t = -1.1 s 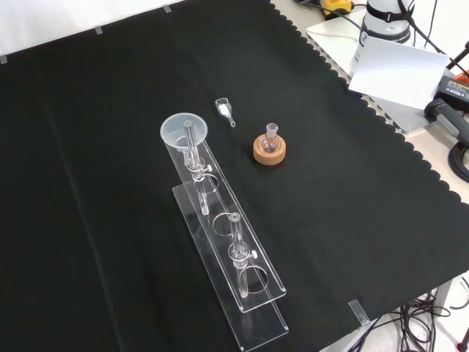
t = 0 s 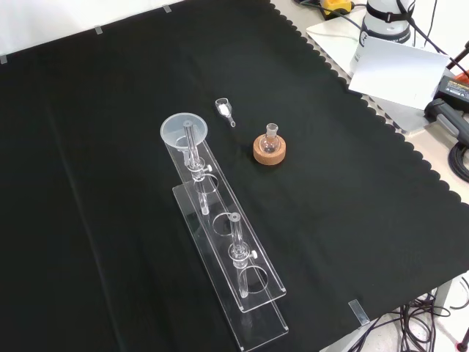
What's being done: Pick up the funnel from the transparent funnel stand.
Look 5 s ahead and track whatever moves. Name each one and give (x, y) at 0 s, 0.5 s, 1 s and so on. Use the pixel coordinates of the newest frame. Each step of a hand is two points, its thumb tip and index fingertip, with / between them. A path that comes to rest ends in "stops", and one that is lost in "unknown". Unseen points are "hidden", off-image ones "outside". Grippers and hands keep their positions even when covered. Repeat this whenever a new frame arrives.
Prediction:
white five-fingered robot hand: outside outside (260, 20)/(173, 9) (245, 59)/(157, 51) (231, 93)/(144, 90) (225, 118)/(142, 118) (225, 133)/(145, 137) (223, 138)/(147, 144) (221, 142)/(147, 148) (218, 142)/(149, 148) (213, 137)/(153, 140)

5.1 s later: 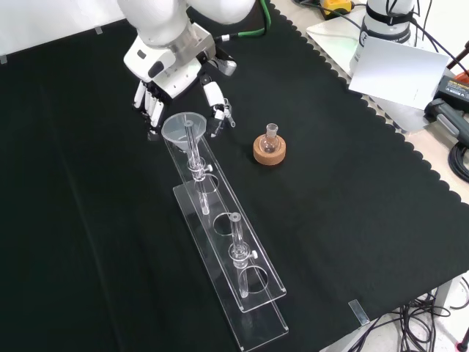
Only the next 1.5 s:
translucent plastic funnel: (185, 136) (185, 125) (185, 112) (186, 101)
white five-fingered robot hand: (213, 136)/(154, 139) (211, 126)/(155, 125) (212, 113)/(156, 111) (214, 101)/(156, 100)

